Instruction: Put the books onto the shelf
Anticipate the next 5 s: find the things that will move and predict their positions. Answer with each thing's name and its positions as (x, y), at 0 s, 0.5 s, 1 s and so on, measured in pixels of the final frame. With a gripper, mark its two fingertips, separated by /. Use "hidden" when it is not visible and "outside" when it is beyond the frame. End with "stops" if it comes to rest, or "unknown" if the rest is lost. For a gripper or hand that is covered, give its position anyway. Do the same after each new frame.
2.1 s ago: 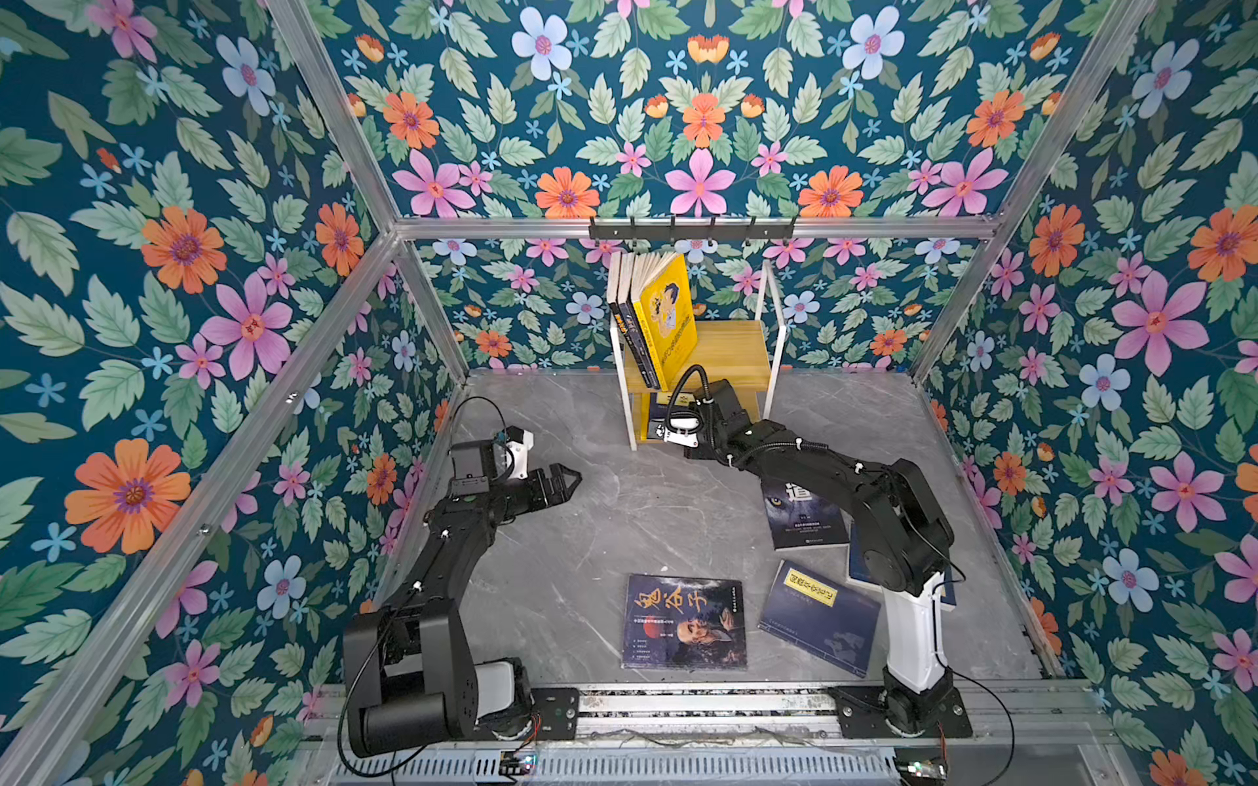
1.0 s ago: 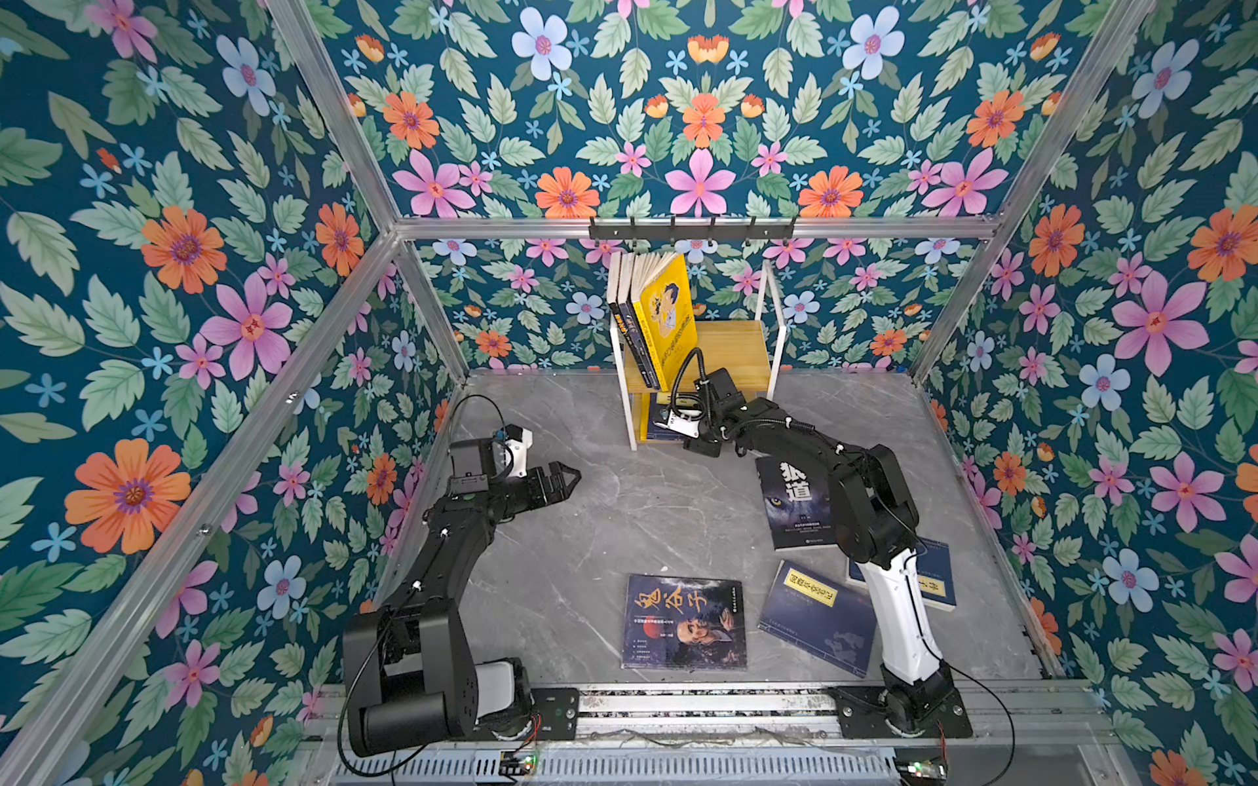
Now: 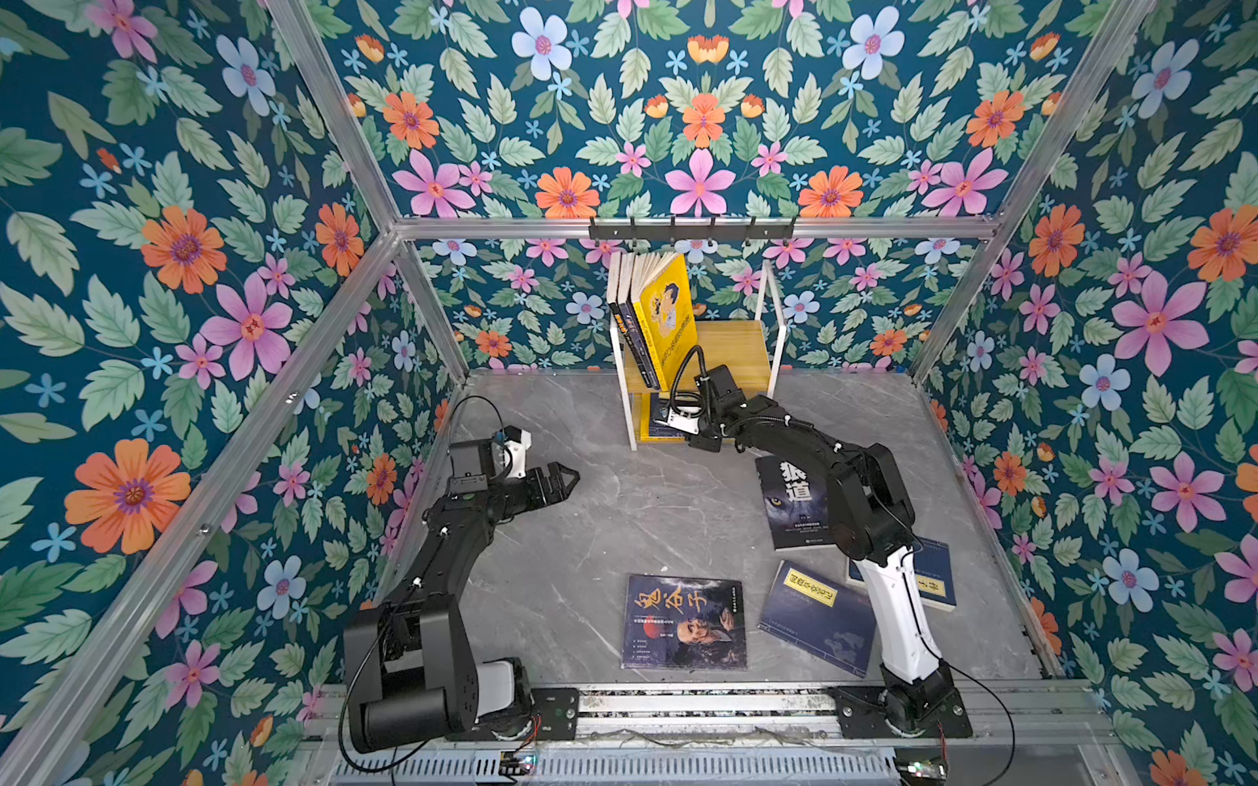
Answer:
dark book with portrait cover: (684, 621) (684, 621) (684, 621) (684, 621) (684, 621) (684, 621) (684, 621) (684, 621) (684, 621) (679, 615) (675, 582)
robot's left gripper: (542, 487)/(577, 476) (541, 487)/(576, 476) (541, 487)/(576, 475) (540, 488)/(576, 475) (539, 487)/(575, 475) (539, 488)/(575, 475) (558, 488)/(591, 481) (615, 517)/(639, 527) (618, 538)/(643, 550) stops
robot's right gripper: (689, 433)/(691, 420) (699, 439)/(703, 420) (720, 442)/(723, 425) (722, 431)/(725, 418) (721, 441)/(725, 419) (724, 434)/(726, 421) (723, 437)/(728, 412) (702, 525)/(708, 482) (710, 659)/(708, 607) (692, 666)/(694, 618) (678, 617)/(687, 579)

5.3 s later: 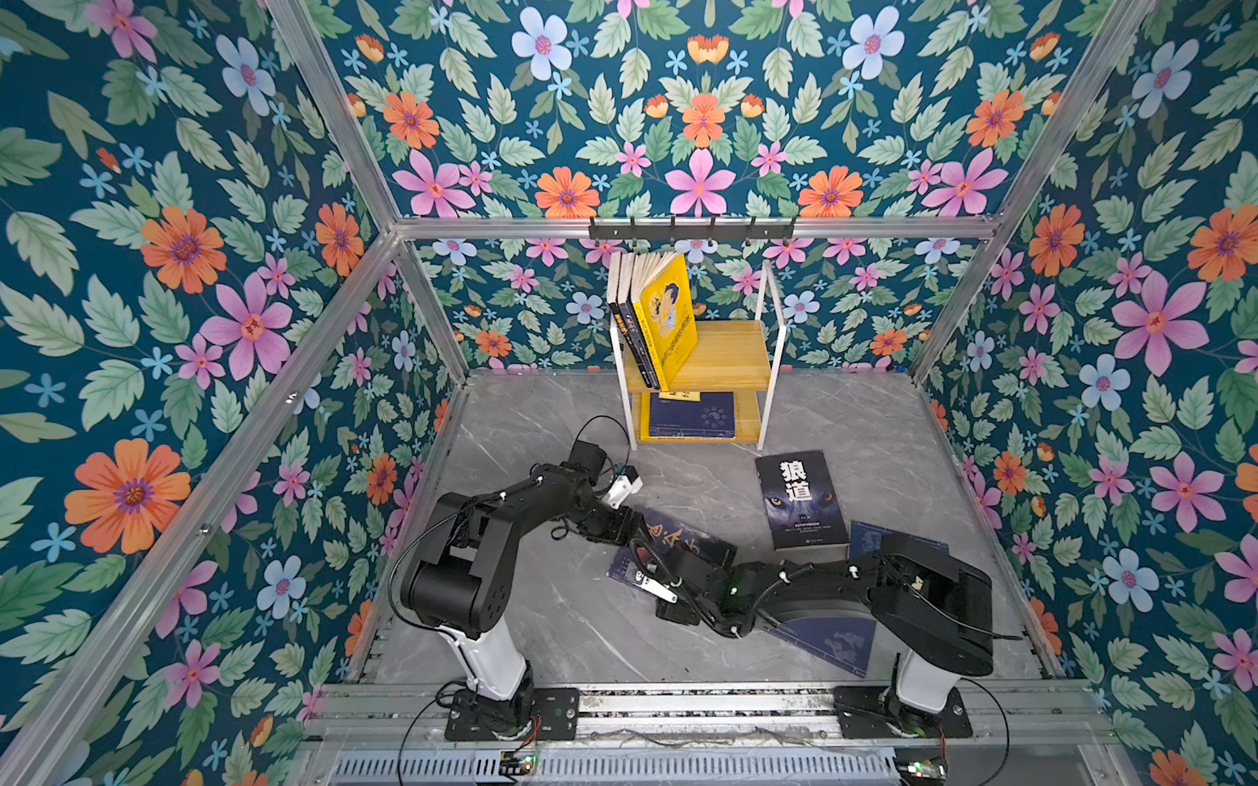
dark book with portrait cover: (672, 558) (686, 558) (690, 561) (698, 566) (698, 566) (694, 565) (685, 550) (679, 537) (677, 533) (681, 513) (693, 465)
robot's left gripper: (625, 540)/(651, 545) (645, 538)/(647, 538) (643, 528)/(644, 528) (631, 532)/(657, 530) (638, 532)/(664, 529) (652, 535)/(674, 533) (656, 532)/(657, 532) (646, 518)/(649, 517) (647, 516)/(650, 515) (641, 514)/(647, 512) (568, 490)/(592, 484)
robot's right gripper: (668, 605)/(677, 570) (665, 601)/(673, 567) (670, 600)/(678, 564) (719, 625)/(724, 583) (758, 603)/(765, 567) (752, 592)/(759, 559) (744, 580)/(751, 547) (731, 565)/(742, 528) (692, 581)/(700, 542) (680, 559)/(682, 549) (690, 555)/(691, 550)

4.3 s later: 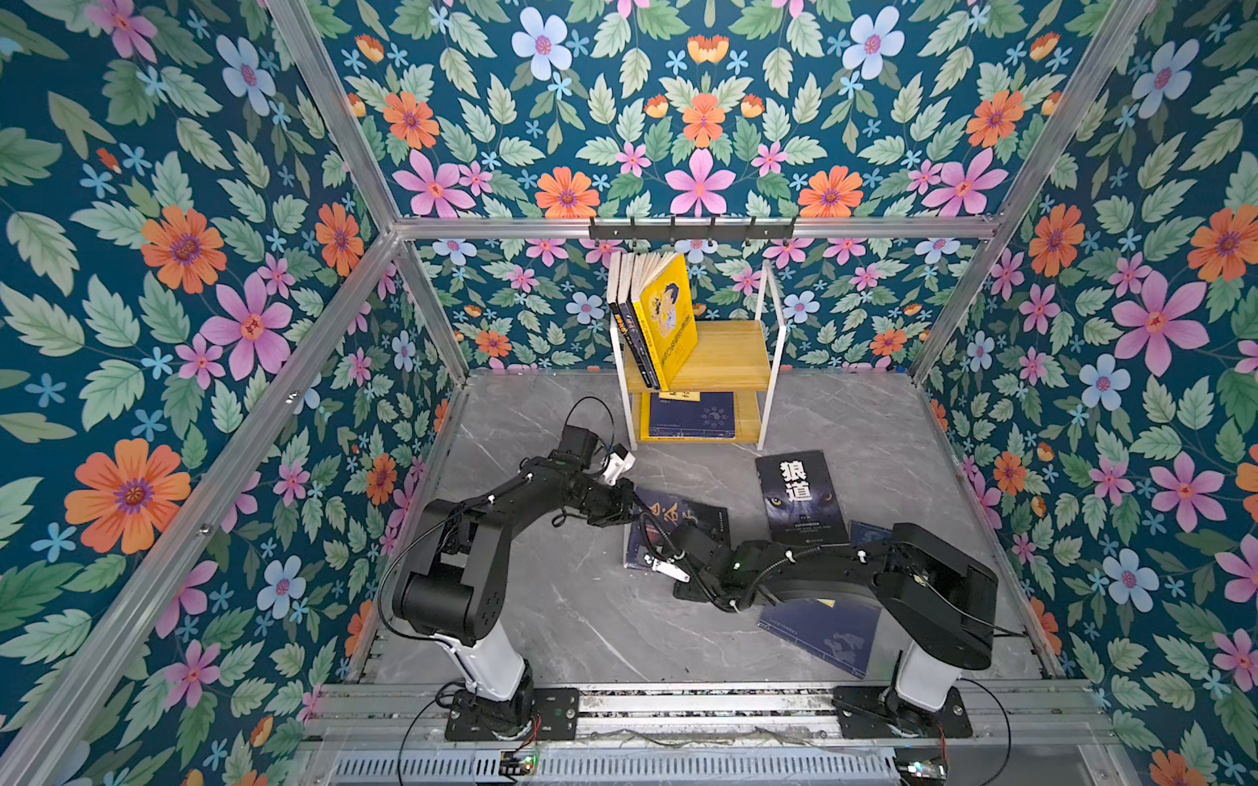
dark book with portrait cover: (676, 533) (688, 484) (701, 436) (717, 377) (725, 319) (698, 314) (681, 321) (673, 325) stops
robot's left gripper: (647, 516)/(650, 515) (605, 494)/(626, 489) (540, 489)/(567, 480) (529, 480)/(562, 469) stops
robot's right gripper: (682, 579)/(689, 543) (686, 558)/(687, 553) (698, 519)/(701, 515) (738, 394)/(743, 392) (730, 338)/(735, 337) (698, 331)/(703, 330) (680, 340)/(685, 339) (670, 345)/(677, 343) (668, 352)/(680, 347) (668, 359)/(685, 351) (664, 380)/(696, 356)

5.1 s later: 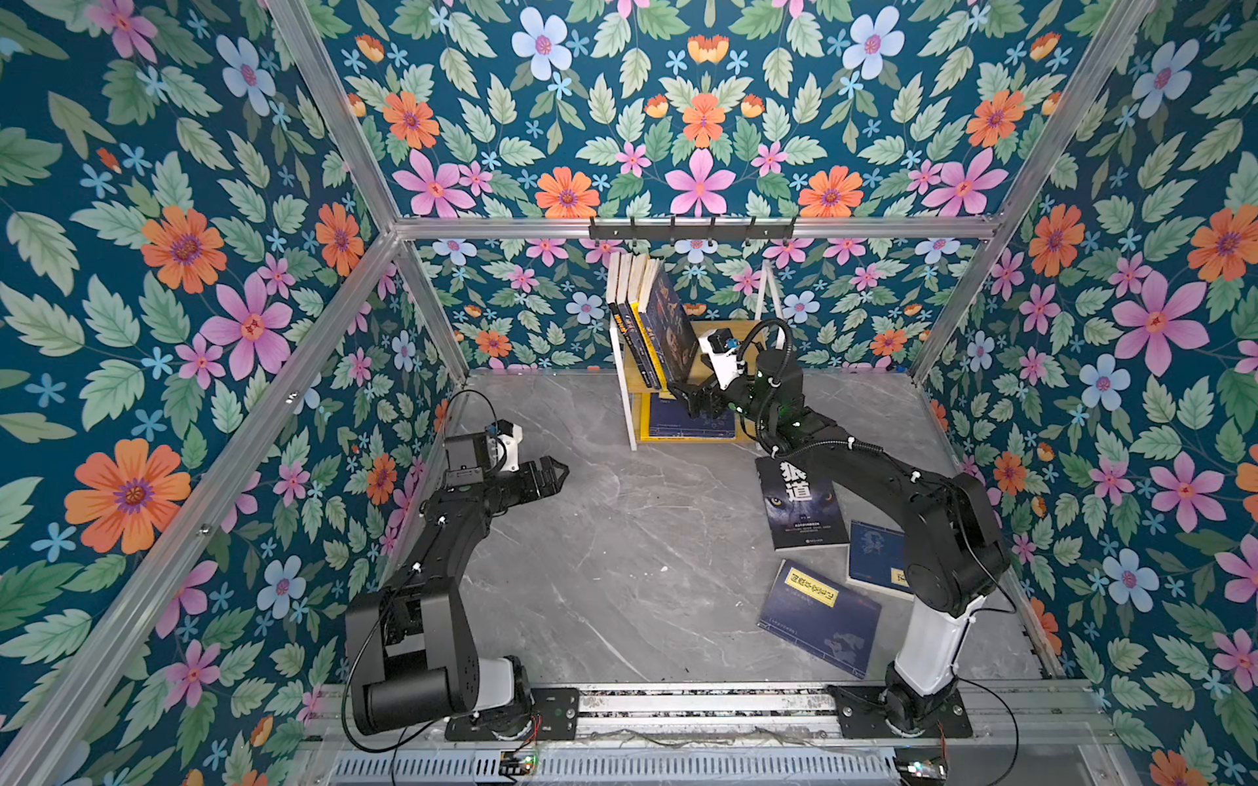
robot's left gripper: (530, 481)/(566, 470) (528, 481)/(565, 470) (527, 481)/(564, 470) (526, 482)/(563, 471) (527, 480)/(565, 469) (609, 483)/(642, 491) (734, 524)/(756, 555) (776, 550)/(798, 577) (789, 571)/(789, 571) (785, 563)/(796, 578) (798, 578)/(799, 579)
robot's right gripper: (669, 383)/(699, 358) (673, 391)/(693, 367) (670, 384)/(685, 363) (669, 387)/(684, 365) (701, 416)/(722, 393) (784, 500)/(821, 509) (830, 545)/(869, 568) (840, 546)/(884, 572) stops

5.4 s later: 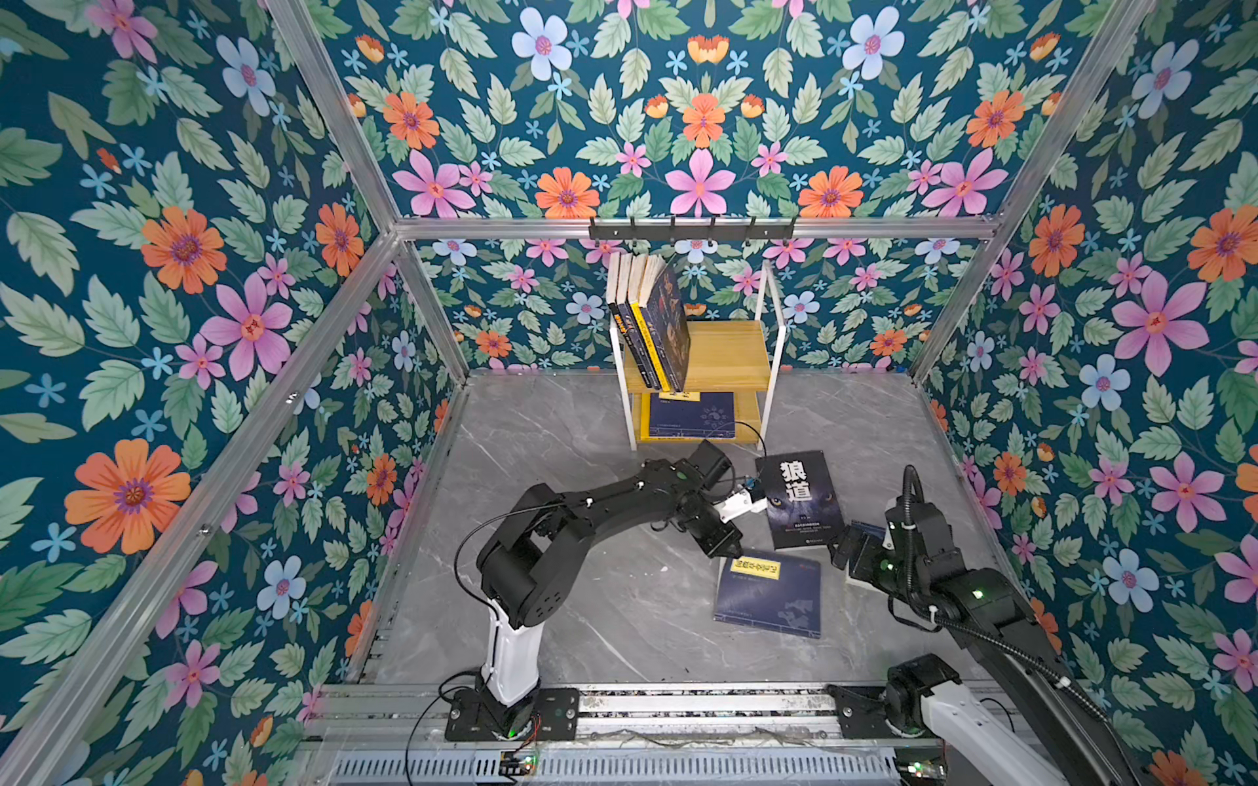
navy book with yellow label: (769, 591) (684, 552) (684, 552) (677, 551) (681, 542) (684, 538) (681, 533) (680, 531) (680, 536) (682, 525) (692, 480)
robot's left gripper: (740, 556)/(740, 557) (653, 511)/(664, 519) (625, 523)/(659, 533) (639, 540)/(666, 540) (646, 528)/(659, 529) (652, 520)/(654, 520) (650, 514)/(652, 514) (651, 516)/(653, 515) (621, 506)/(649, 502) (566, 493)/(604, 487) (534, 495)/(575, 489)
robot's right gripper: (828, 544)/(872, 567) (774, 547)/(811, 561) (719, 559)/(747, 569) (704, 564)/(727, 573) (701, 561)/(723, 570) (713, 560)/(738, 568) (694, 579)/(723, 555) (673, 581)/(690, 546) (683, 556)/(683, 554) (689, 550)/(690, 548) (701, 507)/(702, 505)

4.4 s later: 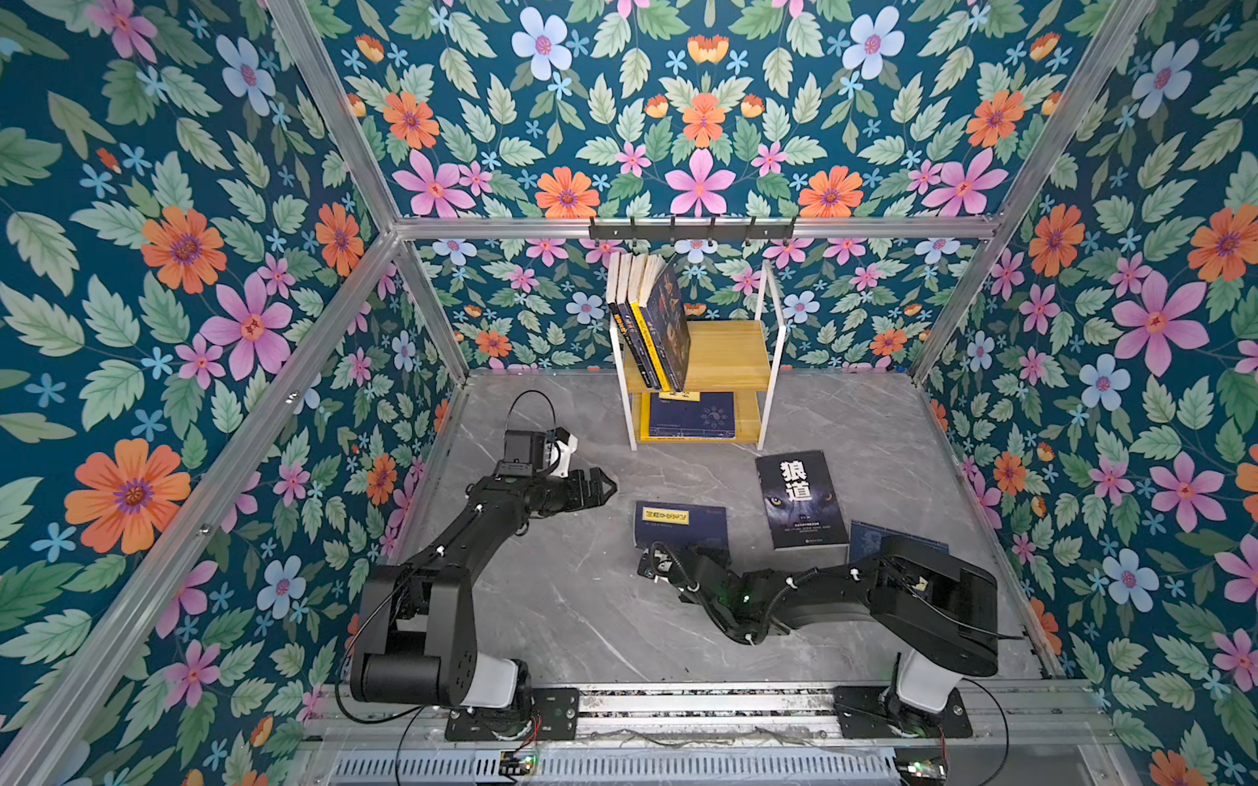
navy book with yellow label: (680, 534) (690, 489) (698, 442) (693, 421) (692, 414) stops
robot's left gripper: (577, 496)/(615, 488) (540, 498)/(581, 492) stops
robot's right gripper: (686, 552)/(687, 550) (699, 526)/(699, 524) (708, 459)/(708, 457) (699, 423)/(699, 421) (700, 410)/(700, 408) (702, 404)/(702, 402) (705, 426)/(705, 424) (702, 420)/(703, 418) stops

